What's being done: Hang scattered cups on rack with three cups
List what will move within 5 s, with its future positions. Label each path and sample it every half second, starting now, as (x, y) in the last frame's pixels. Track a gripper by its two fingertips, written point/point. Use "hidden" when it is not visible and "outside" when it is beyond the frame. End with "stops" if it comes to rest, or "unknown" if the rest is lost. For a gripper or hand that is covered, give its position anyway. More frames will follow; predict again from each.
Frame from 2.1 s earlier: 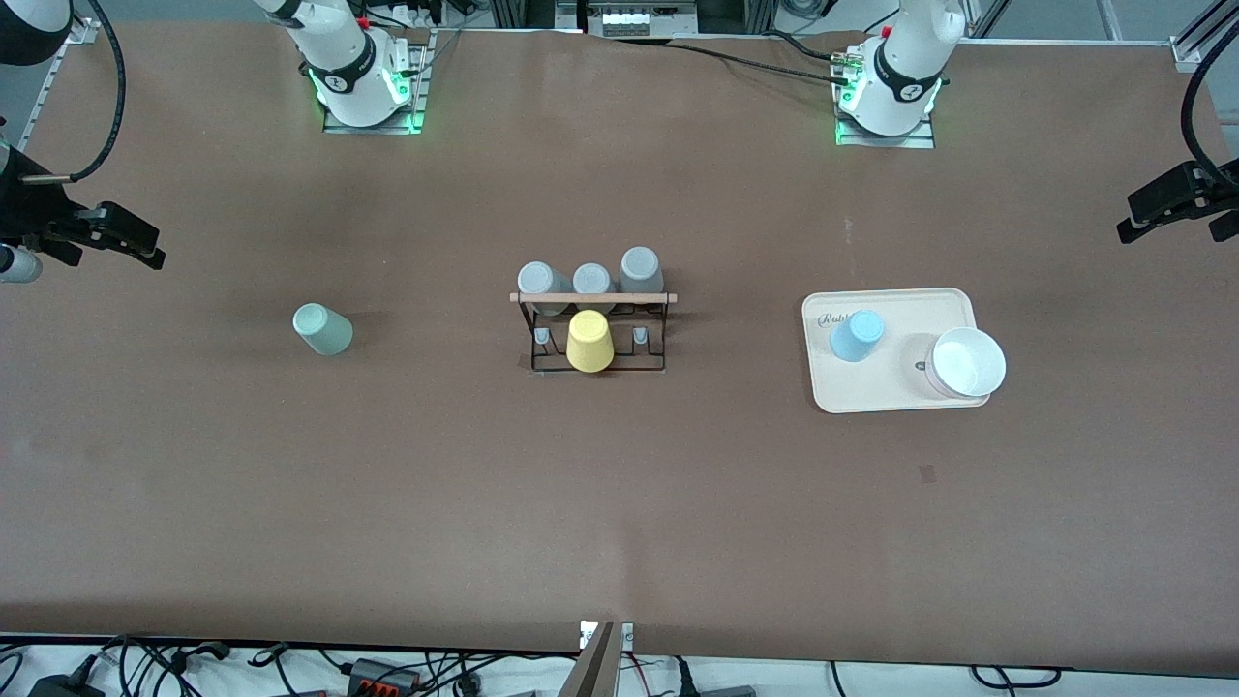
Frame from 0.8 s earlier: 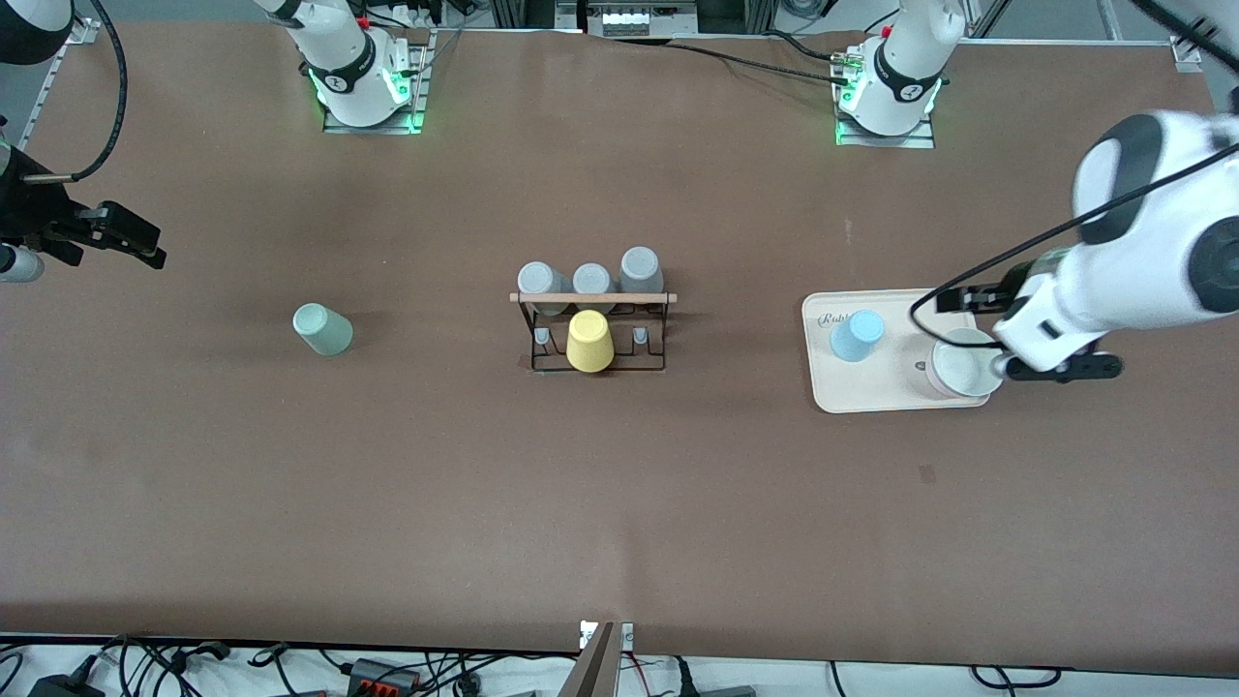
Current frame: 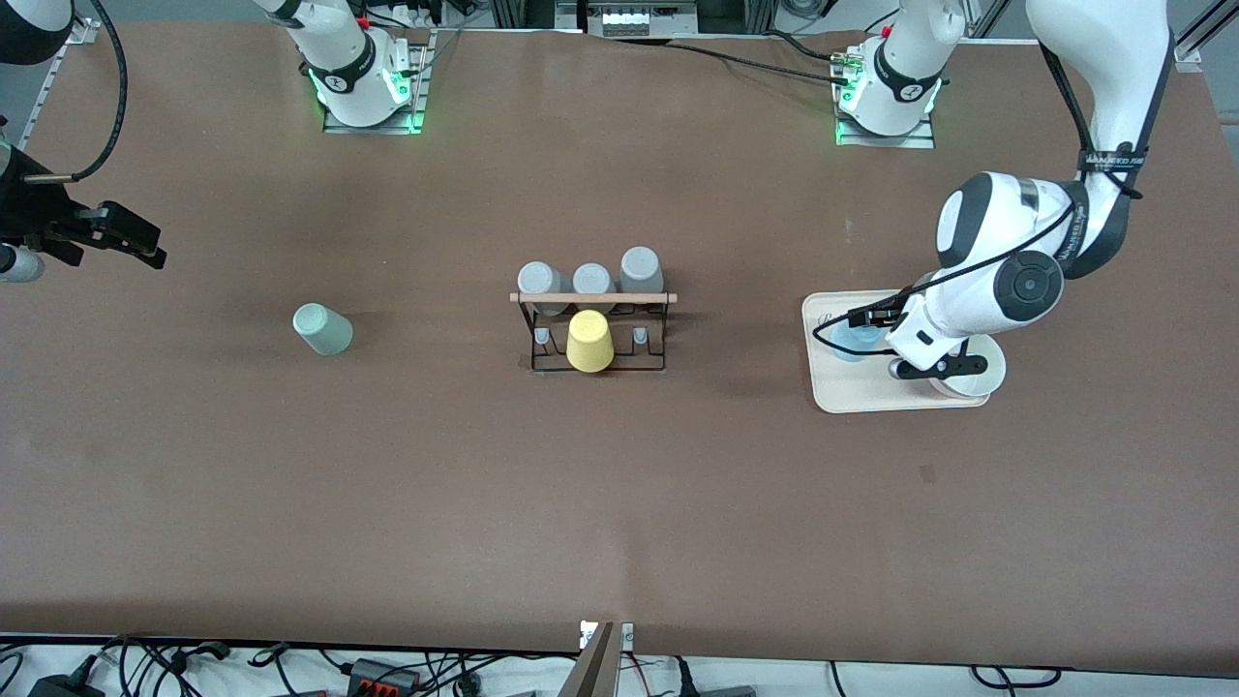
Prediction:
blue cup: (858, 335) (858, 335) (858, 335) (861, 341) (844, 351) (774, 348) (691, 339) (646, 334) hidden hidden hidden
robot's left gripper: (857, 321)/(911, 317) (844, 326)/(895, 322) (845, 325)/(886, 322) (849, 330)/(882, 327) (848, 343)/(884, 336) (759, 335)/(795, 320) (671, 328)/(706, 309) (629, 323)/(663, 303) (626, 330)/(658, 311) (617, 332)/(649, 313) (615, 334)/(651, 313)

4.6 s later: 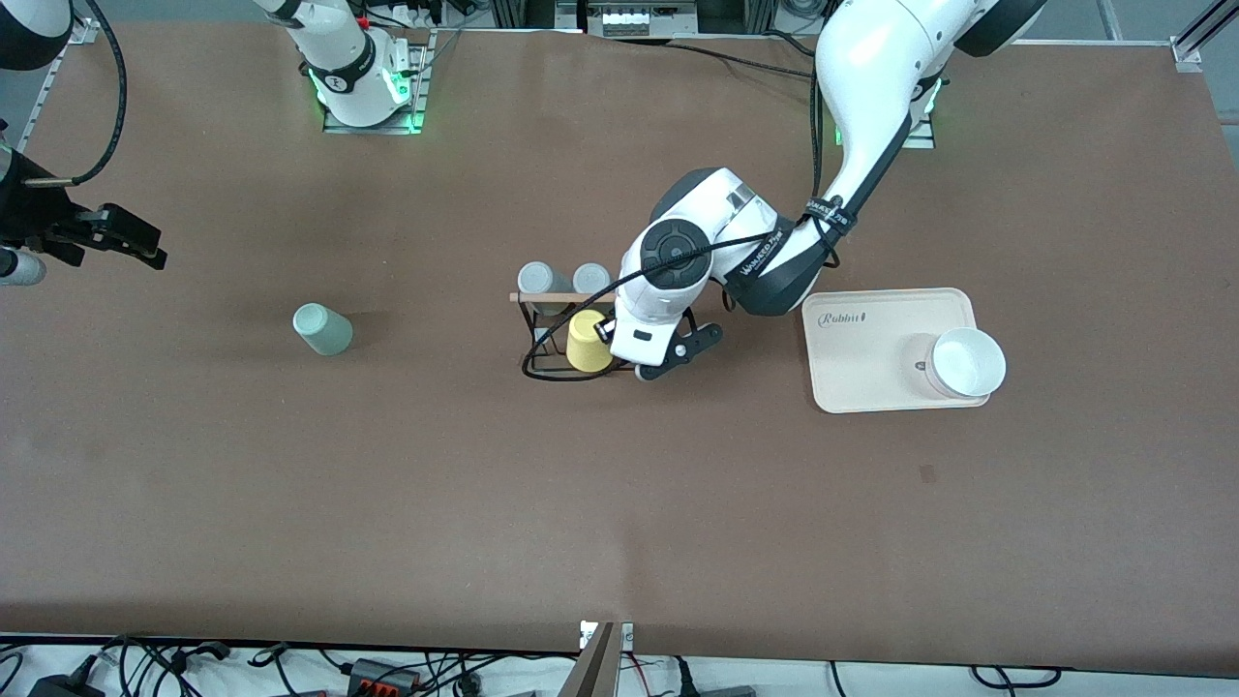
mint green cup: (323, 329) (323, 329) (323, 329) (323, 329) (323, 329) (323, 329) (323, 329) (323, 329) (323, 330) (321, 340) (357, 346)
robot's left gripper: (617, 332)/(649, 314) (615, 338)/(654, 315) (663, 360)/(702, 331) (817, 346)/(878, 316) (960, 313)/(1030, 294) (1013, 290)/(1090, 279) (1054, 254)/(1138, 251) (1052, 218)/(1134, 214) (1069, 218)/(1152, 215) (1076, 217)/(1161, 214) (1070, 229)/(1153, 228)
robot's right gripper: (83, 259)/(159, 262) (85, 262)/(161, 265) (92, 264)/(167, 267) (140, 287)/(210, 288) (197, 316)/(259, 316) (249, 335)/(304, 335) (272, 331)/(323, 333) (286, 322)/(337, 324) (293, 319)/(340, 321) (291, 331)/(326, 332) (321, 334)/(363, 332)

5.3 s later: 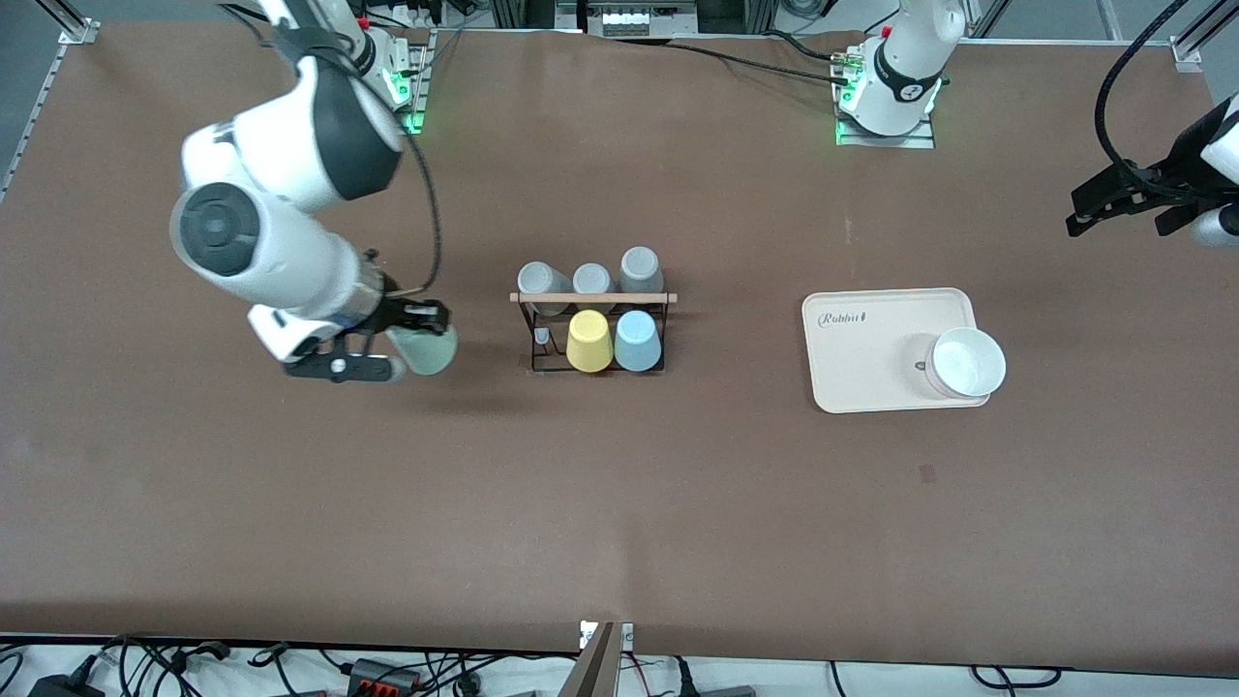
mint green cup: (424, 343) (510, 344) (537, 339) stops
robot's right gripper: (398, 326)/(440, 329) (484, 323)/(525, 333) (514, 314)/(552, 328) (520, 319)/(557, 333) (524, 320)/(559, 335) (523, 319)/(562, 337) (500, 325)/(552, 351) (351, 367)/(409, 392) (183, 373)/(249, 389) (49, 344)/(129, 347) (48, 314)/(129, 316)

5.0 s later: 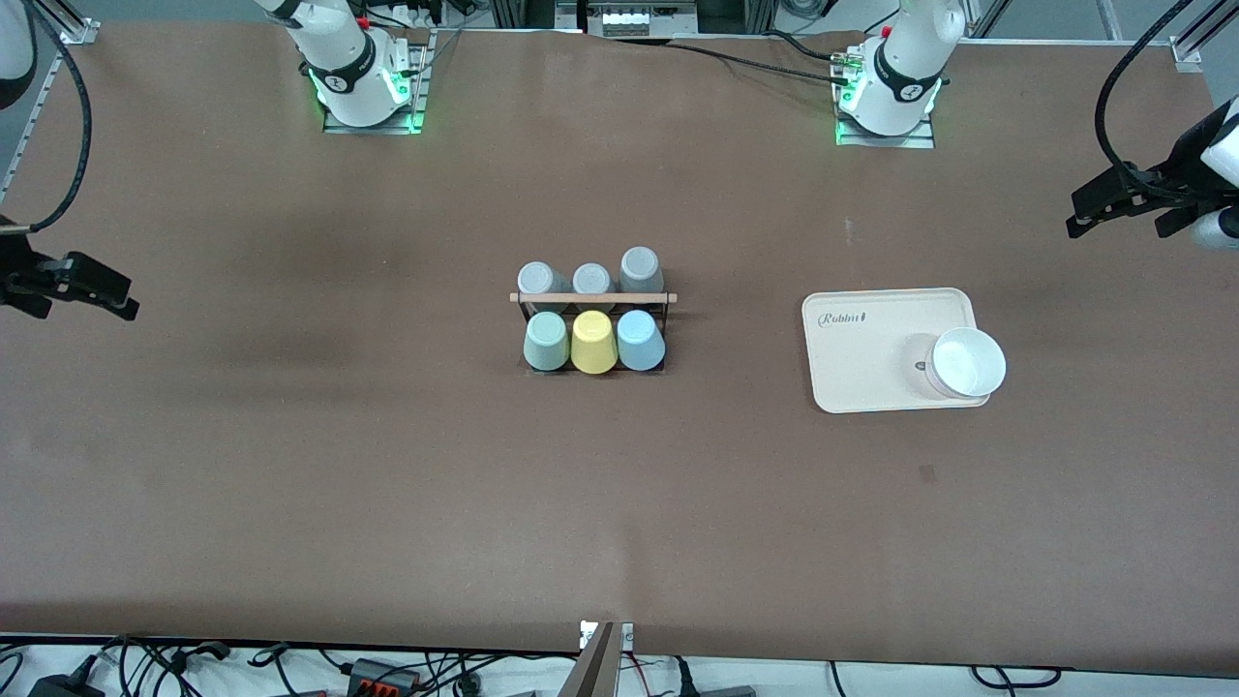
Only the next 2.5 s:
robot's right gripper: (50, 311)/(131, 313) (71, 270)/(150, 270) (79, 265)/(156, 266) stops

